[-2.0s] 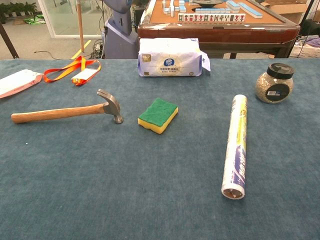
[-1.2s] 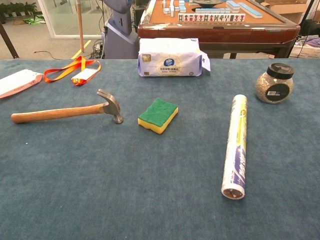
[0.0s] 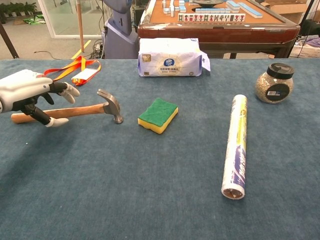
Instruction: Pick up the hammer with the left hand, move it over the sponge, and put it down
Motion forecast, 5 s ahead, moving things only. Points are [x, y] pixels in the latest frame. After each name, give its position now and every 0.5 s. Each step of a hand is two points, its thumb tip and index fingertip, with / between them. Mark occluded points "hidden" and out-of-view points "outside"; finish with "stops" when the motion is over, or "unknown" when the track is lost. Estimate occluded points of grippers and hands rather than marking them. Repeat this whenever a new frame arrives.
wooden-handled claw hammer: [71, 110] [71, 110] [71, 110] [71, 110] [71, 110] [71, 110] [71, 109] [72, 101] [81, 88] [95, 76] [104, 78]
left five-fingered robot hand: [68, 120]/[79, 94] [72, 116]/[80, 97] [76, 119]/[82, 105] [78, 119]/[83, 106] [78, 117]/[83, 106] [79, 116]/[83, 106] [81, 113]/[82, 104] [82, 104]/[84, 96] [90, 91]/[92, 83] [101, 80]/[105, 70] [112, 84]/[117, 73]

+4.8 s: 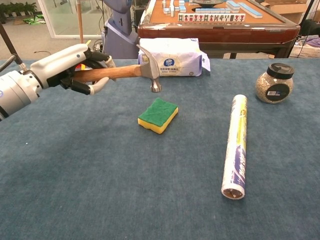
wooden-handled claw hammer: [102, 74] [107, 84] [108, 83] [108, 91] [108, 93] [108, 89] [96, 84] [76, 90] [74, 106] [78, 115] [78, 115]
left five-fingered robot hand: [108, 79]/[113, 68] [116, 90]/[121, 80] [119, 89]/[123, 79] [121, 98]/[125, 88] [121, 100]/[127, 90] [121, 95]/[125, 86] [109, 89]/[113, 79] [91, 95]/[94, 86] [76, 101]/[84, 78] [50, 104]/[61, 74] outside

